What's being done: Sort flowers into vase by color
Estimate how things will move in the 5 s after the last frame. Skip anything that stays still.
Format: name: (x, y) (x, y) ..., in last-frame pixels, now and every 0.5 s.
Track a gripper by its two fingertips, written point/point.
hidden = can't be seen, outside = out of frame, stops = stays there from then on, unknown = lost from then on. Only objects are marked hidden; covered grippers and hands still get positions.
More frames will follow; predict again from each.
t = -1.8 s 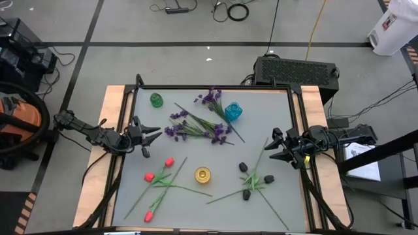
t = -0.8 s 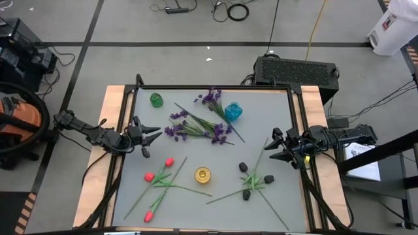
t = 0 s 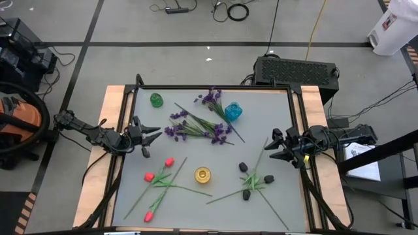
robot's right gripper: (270, 156)/(265, 150) (267, 150)/(263, 144) (265, 144)/(262, 138) (248, 145)/(247, 137) (225, 143)/(225, 133) (207, 135)/(207, 125) (198, 135)/(198, 127) (196, 135)/(198, 127) (197, 136)/(199, 128) (197, 135)/(199, 128) (200, 132)/(202, 126)

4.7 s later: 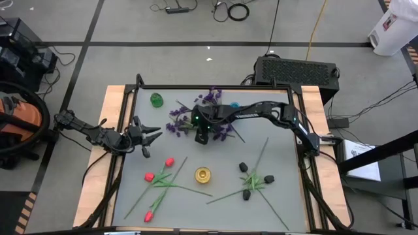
purple flower bunch: (191, 125) (193, 121) (190, 119) (187, 116) (183, 111) (190, 104) (216, 104) (245, 110) (235, 123) (229, 127) (226, 129)
robot's right gripper: (198, 133)/(200, 126) (202, 132)/(204, 127) (202, 130)/(202, 130) (199, 128)/(199, 128) (195, 118)/(195, 118) (204, 114)/(204, 114) (236, 110)/(236, 110) (247, 122)/(247, 122) (239, 135)/(239, 135) (232, 138)/(232, 138) (231, 139)/(231, 139)

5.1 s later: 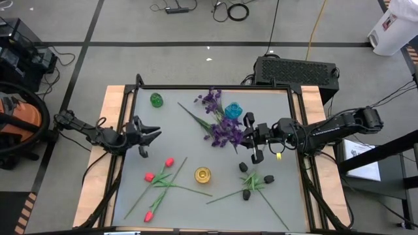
purple flower bunch: (226, 129) (226, 129) (227, 129) (227, 129) (227, 129) (227, 128) (228, 126) (228, 128) (214, 136) (202, 147) (202, 164)
robot's left gripper: (160, 129)/(161, 133) (160, 127)/(160, 132) (189, 124)/(191, 129) (222, 130)/(223, 138) (232, 131)/(233, 142) (232, 127)/(234, 138) (233, 131)/(233, 135) (233, 134)/(233, 135) (217, 138)/(217, 138) (201, 154)/(201, 155) (205, 167)/(205, 167)
robot's right gripper: (231, 139)/(231, 139) (230, 138)/(230, 138) (231, 137)/(231, 137) (231, 138)/(231, 138) (231, 138)/(231, 138) (230, 138)/(230, 138) (231, 139)/(230, 137) (230, 142)/(229, 137) (238, 140)/(237, 135) (245, 143)/(244, 138) (245, 143)/(244, 139)

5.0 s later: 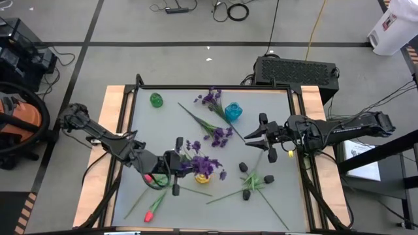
purple flower bunch: (202, 164) (205, 162) (206, 163) (205, 156) (204, 150) (202, 148) stops
robot's left gripper: (205, 167)/(205, 167) (207, 166)/(207, 167) (206, 166)/(206, 166) (205, 159)/(205, 166) (197, 160)/(198, 169) (184, 159)/(184, 167) (172, 140)/(173, 148) (165, 106)/(167, 114) (170, 92)/(171, 99) (184, 96)/(184, 103) (187, 104)/(186, 110)
robot's right gripper: (245, 143)/(244, 139) (246, 148)/(245, 143) (247, 150)/(245, 145) stops

